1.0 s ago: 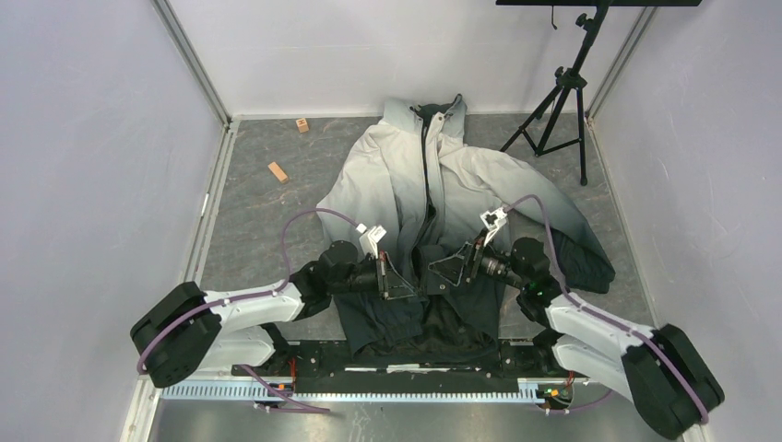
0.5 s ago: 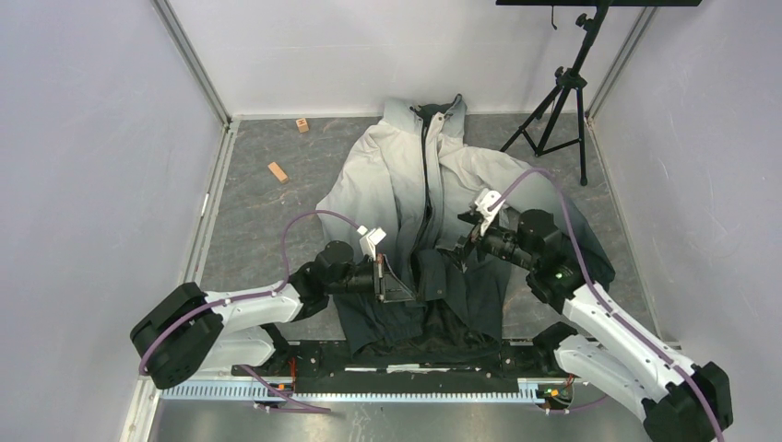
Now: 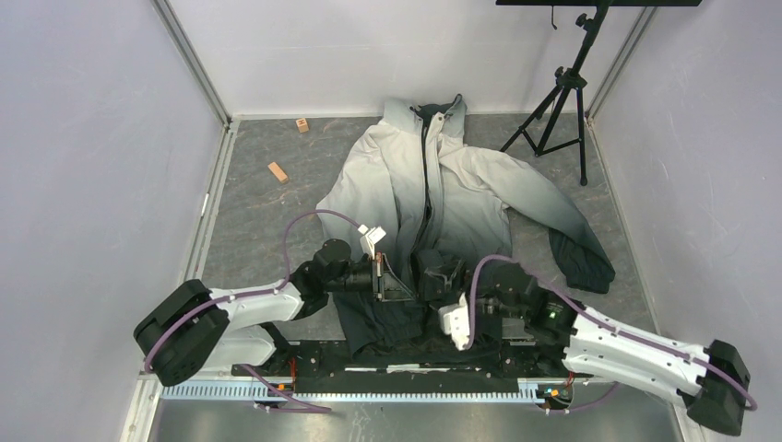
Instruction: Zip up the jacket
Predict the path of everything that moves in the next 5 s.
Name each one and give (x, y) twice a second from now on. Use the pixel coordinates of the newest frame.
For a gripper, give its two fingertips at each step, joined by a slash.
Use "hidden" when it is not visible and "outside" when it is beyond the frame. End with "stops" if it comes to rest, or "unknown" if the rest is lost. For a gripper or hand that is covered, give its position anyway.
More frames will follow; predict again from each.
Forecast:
robot's right gripper: (430, 303)/(425, 272) (423, 308)/(420, 290) (420, 308)/(416, 292) (418, 306)/(416, 291) (418, 305)/(415, 289) (418, 302)/(417, 288) (418, 303)/(416, 290) (416, 303)/(415, 294) stops

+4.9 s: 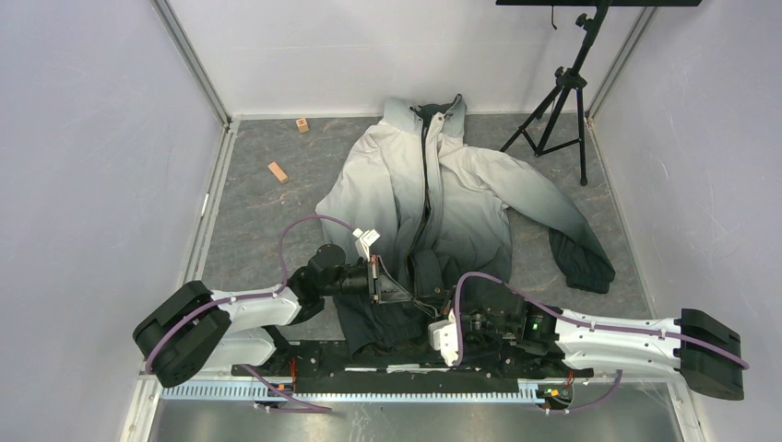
small zipper slider: (417, 298) (417, 298) (417, 298) (416, 300) (415, 300) (415, 296) (413, 291) hidden (422, 178) (415, 126) (414, 126)
robot's left gripper: (412, 297)/(412, 297) (412, 297)/(412, 297) (412, 298)/(412, 298) (412, 300)/(412, 300) (412, 300)/(412, 300) (412, 300)/(412, 300) (412, 300)/(412, 300) (409, 309)/(409, 309) (409, 315)/(409, 315) stops
robot's right gripper: (414, 300)/(414, 299) (414, 299)/(414, 299) (414, 301)/(414, 299) (415, 301)/(415, 295) (415, 302)/(414, 297) (413, 289)/(413, 289) (414, 268)/(414, 268) (426, 218)/(426, 218) (425, 147)/(425, 147) (418, 86)/(418, 86) (419, 96)/(419, 96)

